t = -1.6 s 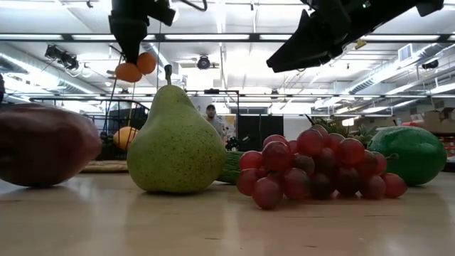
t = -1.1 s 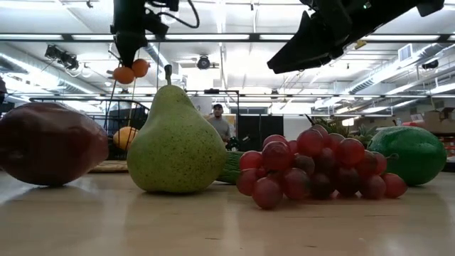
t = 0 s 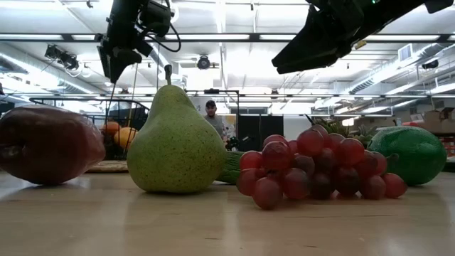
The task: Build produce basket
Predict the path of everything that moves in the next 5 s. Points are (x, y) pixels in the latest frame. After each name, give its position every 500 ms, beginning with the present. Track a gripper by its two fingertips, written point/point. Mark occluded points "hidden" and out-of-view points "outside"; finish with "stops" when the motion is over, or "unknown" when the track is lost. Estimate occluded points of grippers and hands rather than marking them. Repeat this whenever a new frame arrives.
robot's left gripper: (107, 77)/(114, 83) (144, 78)/(151, 81) (171, 73)/(177, 74) (182, 89)/(186, 90) (196, 109)/(201, 106) (207, 97)/(211, 92) (203, 101)/(207, 98) (190, 101)/(194, 99) (180, 73)/(183, 69) stops
robot's right gripper: (274, 65)/(278, 73) (279, 73)/(283, 79) (279, 61)/(286, 71) (287, 59)/(295, 69) (286, 58)/(294, 68) (283, 47)/(285, 63) (238, 22)/(237, 47) (195, 36)/(196, 58) (179, 44)/(184, 65) (172, 60)/(178, 75) (166, 53)/(170, 66)

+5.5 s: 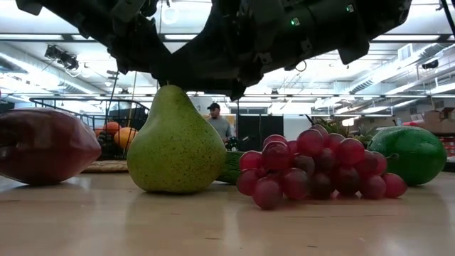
green pear: (176, 142) (176, 142) (151, 109) (152, 87) (154, 56) (158, 52) (157, 55) (141, 63) (127, 77) (125, 103) (114, 127)
robot's left gripper: (178, 75)/(182, 70) (174, 53)/(176, 47) (154, 40)/(155, 33) (135, 11)/(134, 2) (143, 14)/(144, 8) (158, 15)/(160, 10) (160, 25)/(163, 22) (154, 33)/(159, 33) (148, 33)/(153, 34) (146, 35)/(150, 35) (140, 47)/(144, 48)
robot's right gripper: (158, 76)/(163, 85) (163, 89)/(163, 90) (141, 63)/(141, 64) (148, 56)/(148, 56) (158, 28)/(159, 28) (165, 24)/(165, 25) (165, 23)/(165, 24) (148, 37)/(149, 37) (134, 51)/(134, 51) (136, 58)/(139, 60) (160, 81)/(166, 85)

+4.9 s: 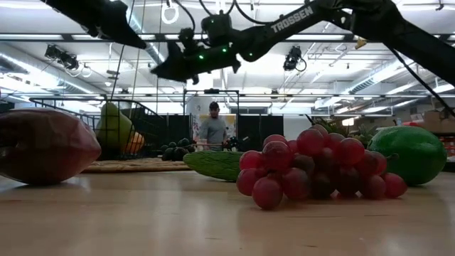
black grape bunch: (178, 151) (178, 151) (178, 151) (179, 151) (183, 151) (183, 151) (183, 151) (182, 151) (181, 151) (176, 149) (168, 135)
robot's left gripper: (142, 45)/(146, 46) (140, 47)/(144, 47) (139, 51)/(143, 50) (139, 51)/(143, 50) (158, 64)/(161, 63) (186, 98)/(188, 96) (187, 121)/(184, 123) (189, 127)/(183, 136) (186, 148)/(180, 160) (182, 151)/(178, 160) (182, 123)/(180, 125)
robot's right gripper: (152, 72)/(158, 77) (187, 110)/(191, 114) (188, 137)/(193, 140) (182, 144)/(188, 145) (209, 129)/(214, 132) (241, 96)/(246, 102) (243, 93)/(247, 99) (247, 93)/(251, 99) (244, 81)/(248, 88) stops

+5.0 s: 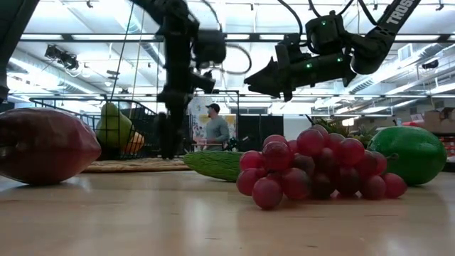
black grape bunch: (168, 135) (158, 86) (144, 74) (142, 121) (142, 145) stops
robot's left gripper: (182, 123)/(180, 125) (170, 73)/(170, 74) (151, 66)/(152, 67) (147, 70)/(151, 74) (159, 67)/(165, 66) (155, 69)/(161, 68) (86, 57)/(96, 52) outside outside outside outside
robot's right gripper: (244, 82)/(248, 89) (246, 87)/(250, 94) (245, 85)/(248, 92) (246, 87)/(248, 95) (246, 90)/(249, 97) (251, 95)/(254, 102) (271, 93)/(270, 104) (297, 99)/(291, 112) (314, 84)/(302, 101) (336, 75)/(317, 95) (345, 69)/(324, 90)

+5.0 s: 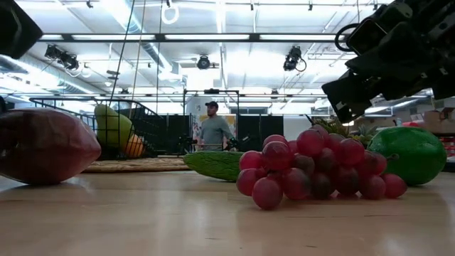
small orange fruit cluster: hidden hidden hidden (55, 65) (95, 75) hidden hidden hidden hidden hidden (73, 142)
dark red apple: (41, 146) (43, 146) (60, 146) (82, 147) (81, 147) (81, 147) (81, 147) (81, 147) (81, 147) (75, 147) (48, 144)
robot's left gripper: outside outside outside (78, 59)/(79, 59) (112, 72)/(113, 72) (104, 82)/(113, 84) (113, 83)/(126, 83) (103, 82)/(117, 81) (78, 96)/(97, 98) (72, 112)/(89, 117) (52, 133)/(68, 139)
robot's right gripper: (345, 69)/(324, 90) (345, 70)/(324, 91) (347, 72)/(325, 93) (365, 73)/(339, 95) (332, 54)/(313, 75) (295, 75)/(287, 89) (286, 87)/(281, 99) (285, 89)/(281, 100) (294, 81)/(286, 95) stops

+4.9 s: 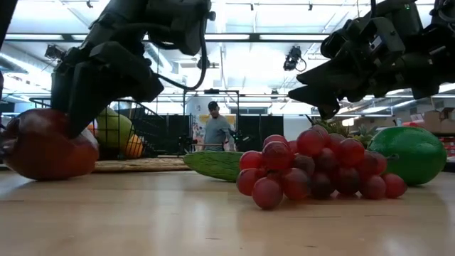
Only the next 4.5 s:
dark red apple: (49, 144) (43, 144) (50, 131) (119, 98) (165, 82) (167, 77) (151, 72) (136, 78) (139, 87) (141, 87)
robot's left gripper: (54, 133)/(70, 139) (48, 132)/(62, 138) (55, 117)/(67, 120) (108, 86)/(123, 84) (167, 70)/(186, 67) (161, 80)/(178, 79) (141, 63)/(159, 63) (128, 71)/(147, 74) (131, 79)/(149, 83) (134, 79)/(152, 82)
robot's right gripper: (297, 82)/(289, 96) (296, 82)/(289, 97) (296, 82)/(289, 97) (297, 82)/(289, 96) (301, 86)/(292, 100) (311, 81)/(299, 98) (313, 87)/(301, 103) (315, 104)/(304, 117) (309, 106)/(300, 118) (308, 107)/(299, 118)

